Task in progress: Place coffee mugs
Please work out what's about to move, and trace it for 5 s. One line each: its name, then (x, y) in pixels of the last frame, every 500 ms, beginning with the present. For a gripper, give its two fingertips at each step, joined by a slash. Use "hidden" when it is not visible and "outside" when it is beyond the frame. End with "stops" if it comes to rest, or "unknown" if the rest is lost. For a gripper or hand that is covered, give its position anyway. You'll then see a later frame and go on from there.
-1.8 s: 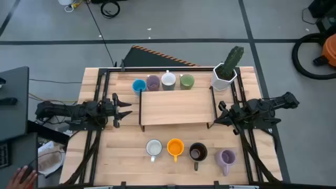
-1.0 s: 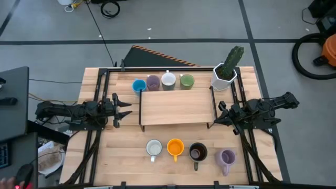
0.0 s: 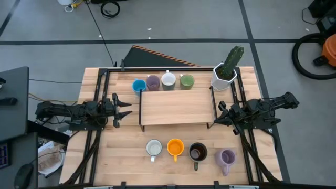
robot's left gripper: (132, 105)/(133, 111) (132, 105)/(133, 111) (132, 104)/(132, 110) (130, 99)/(132, 104) (127, 92)/(130, 97) (126, 91)/(129, 94) (126, 85)/(129, 89) (130, 83)/(130, 89) (135, 85)/(133, 93) (137, 87)/(134, 95) (138, 90)/(136, 96)
robot's right gripper: (214, 122)/(214, 121) (214, 122)/(214, 121) (214, 122)/(214, 121) (217, 116)/(217, 116) (221, 104)/(221, 104) stops

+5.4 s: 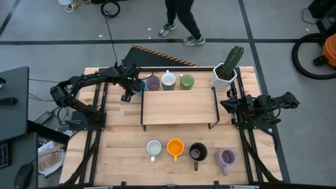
blue mug: (139, 88) (136, 86) (136, 77) (144, 74) (160, 87) (173, 87) (178, 93) (179, 95) stops
robot's left gripper: (137, 91)/(136, 94) (134, 92)/(134, 93) (131, 82)/(131, 82) (145, 76)/(145, 77) (157, 93)/(157, 94) (172, 92)/(172, 92) (175, 98)/(175, 99) (175, 99)/(175, 100) (180, 97)/(178, 101) (170, 87)/(168, 95) (162, 92)/(161, 97)

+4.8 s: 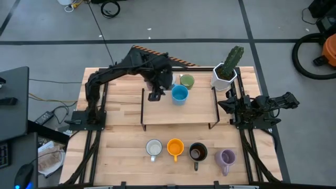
blue mug: (180, 95) (180, 95) (180, 95) (180, 95) (181, 94) (184, 94) (186, 95) (191, 94) (197, 94) (201, 94) (204, 92)
robot's left gripper: (165, 89)/(164, 95) (158, 92)/(157, 98) (164, 92)/(164, 100) (168, 93)/(169, 103) (174, 93)/(176, 102) (177, 95)/(179, 104) (179, 94)/(180, 103) (184, 92)/(186, 102) (191, 92)/(192, 102) (195, 91)/(196, 100) (196, 88)/(198, 98)

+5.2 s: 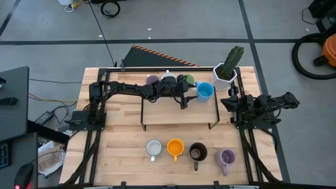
robot's left gripper: (196, 87)/(197, 96) (196, 83)/(197, 92) (196, 74)/(197, 84) (195, 69)/(198, 79) (195, 66)/(198, 76) (196, 68)/(199, 78) (197, 67)/(201, 76) (198, 70)/(201, 79) (195, 75)/(196, 84) (195, 84)/(194, 93) (197, 79)/(197, 88)
robot's right gripper: (221, 100)/(221, 99) (221, 100)/(221, 99) (221, 100)/(221, 99) (221, 100)/(221, 99) (221, 100)/(221, 99) (221, 99)/(221, 99) (222, 99)/(222, 99) (222, 99)/(222, 98) (221, 100)/(221, 100) (212, 106)/(212, 106) (204, 105)/(204, 104)

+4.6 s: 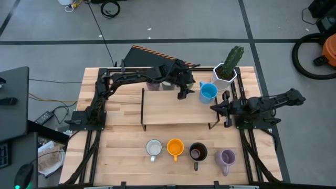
robot's left gripper: (195, 83)/(195, 92) (197, 76)/(198, 86) (199, 72)/(200, 82) (198, 70)/(200, 79) (185, 71)/(186, 80) (170, 73)/(172, 82) (161, 78)/(162, 86) (155, 81)/(157, 89) (155, 80)/(156, 88) (151, 85)/(152, 93) (153, 86)/(153, 92)
robot's right gripper: (210, 107)/(210, 107) (204, 105)/(204, 104) (203, 100)/(203, 99) (203, 99)/(203, 99) (204, 103)/(204, 102) (206, 112)/(206, 111) (207, 113)/(206, 113) (206, 106)/(206, 106) stops

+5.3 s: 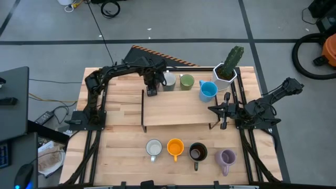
purple mug: (153, 84) (152, 79) (154, 74) (168, 73) (183, 85) (187, 93) (185, 93) (184, 94) (185, 94) (186, 94) (189, 95)
robot's left gripper: (153, 87)/(153, 90) (152, 86)/(152, 86) (153, 74)/(153, 75) (167, 77)/(167, 77) (177, 90)/(177, 91) (178, 101)/(178, 101) (180, 98)/(180, 99) (179, 99)/(179, 100) (180, 99)/(179, 100) (182, 97)/(181, 101) (186, 96)/(184, 101)
robot's right gripper: (208, 108)/(208, 107) (208, 108)/(208, 107) (208, 107)/(208, 107) (208, 108)/(208, 107) (207, 112)/(207, 112) (208, 118)/(208, 118) stops

